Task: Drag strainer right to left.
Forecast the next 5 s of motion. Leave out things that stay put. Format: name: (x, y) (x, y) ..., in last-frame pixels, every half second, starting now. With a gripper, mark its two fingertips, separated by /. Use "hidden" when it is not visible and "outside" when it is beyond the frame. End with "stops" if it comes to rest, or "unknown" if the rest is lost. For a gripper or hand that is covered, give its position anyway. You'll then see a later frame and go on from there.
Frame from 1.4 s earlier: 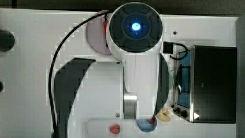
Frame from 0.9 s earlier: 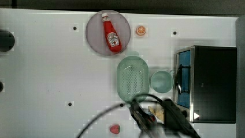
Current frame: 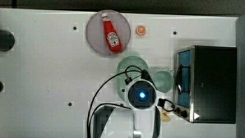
green oval strainer: (132, 79) (132, 79) (132, 79) (132, 79) (125, 80) (116, 81) (101, 87) (96, 88) (87, 83) (70, 79) (62, 84)
gripper: (139, 104)/(130, 86) (136, 95)/(132, 78) (129, 92)/(126, 77) (124, 90)/(123, 75) (116, 91)/(114, 76) (104, 89)/(104, 74) (90, 96)/(89, 81) (85, 96)/(84, 81) (75, 89)/(76, 74) (58, 88)/(58, 72) (47, 94)/(48, 78)

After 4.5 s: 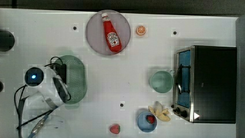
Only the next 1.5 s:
green oval strainer: (71, 79) (62, 83) (56, 87) (56, 87)
gripper: (59, 87)/(59, 72) (47, 94)/(48, 78) (47, 96)/(48, 81) (52, 95)/(52, 76)

